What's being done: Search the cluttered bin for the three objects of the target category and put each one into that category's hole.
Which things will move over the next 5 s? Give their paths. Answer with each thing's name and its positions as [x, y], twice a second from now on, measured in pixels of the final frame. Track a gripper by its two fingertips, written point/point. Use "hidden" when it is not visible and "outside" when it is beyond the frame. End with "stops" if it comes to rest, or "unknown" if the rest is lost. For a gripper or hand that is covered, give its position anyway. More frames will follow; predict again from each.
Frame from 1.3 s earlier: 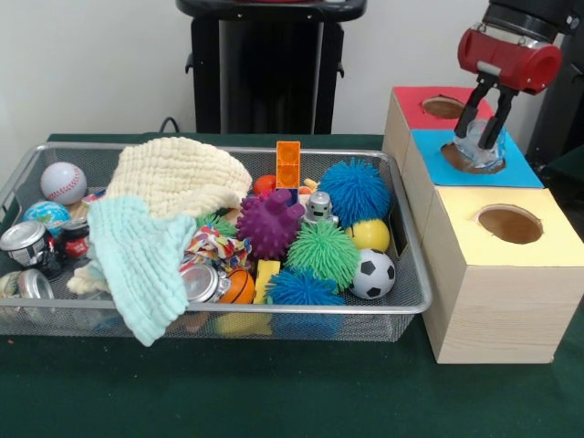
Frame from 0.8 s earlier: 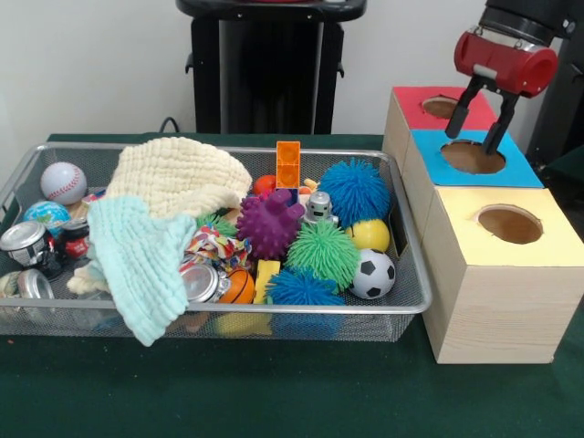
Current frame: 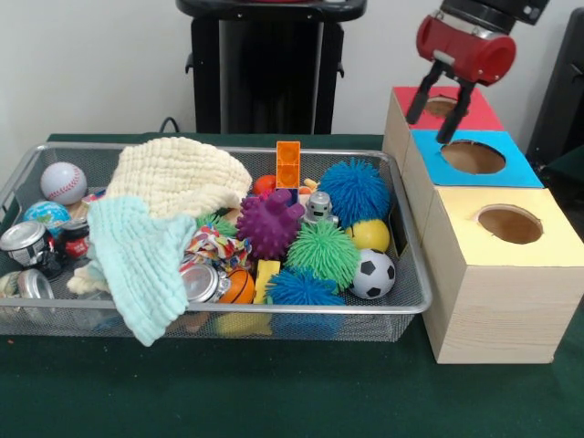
gripper: [434, 137]/[410, 122] [344, 108]/[325, 93] [244, 114]/[231, 98] [216, 145]/[200, 127] [205, 164]/[185, 145] [158, 185]/[136, 165] [131, 197]/[108, 178] [140, 208]/[114, 188] [124, 248]/[96, 229] [98, 268]/[71, 248] [104, 284]/[78, 265]

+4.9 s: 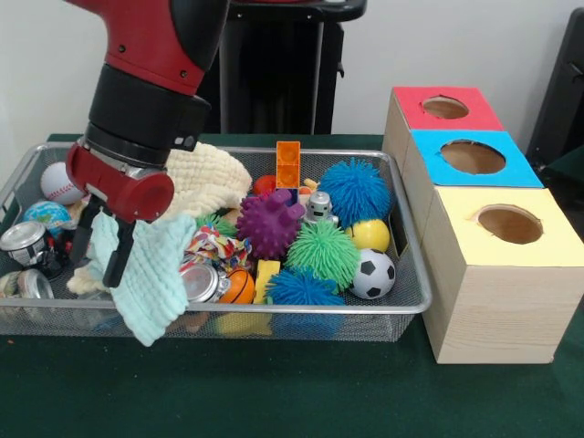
light blue cloth: [141, 260] [141, 260] [142, 265] [150, 268] [162, 260] [173, 251] [187, 251] [194, 250] [183, 238] [145, 220] [122, 212]
crushed red and black soda can: [201, 282] [201, 282] [201, 282] [201, 282] [194, 286] [193, 288] [208, 285] [216, 282] [205, 268] [193, 279] [189, 288]
multicolored patterned cloth: [216, 248] [216, 248] [217, 248] [220, 248] [227, 247] [230, 244] hidden hidden hidden [203, 210] [198, 208]
gripper: [99, 280]/[74, 261] [117, 295]/[92, 276] [135, 308]/[109, 290] [162, 320]/[139, 303] [187, 299]/[165, 284] [214, 280]/[190, 267] [251, 285]/[226, 272] [265, 293]/[237, 280] [249, 271]/[222, 254] [205, 230]/[182, 209] [184, 223]/[162, 202]

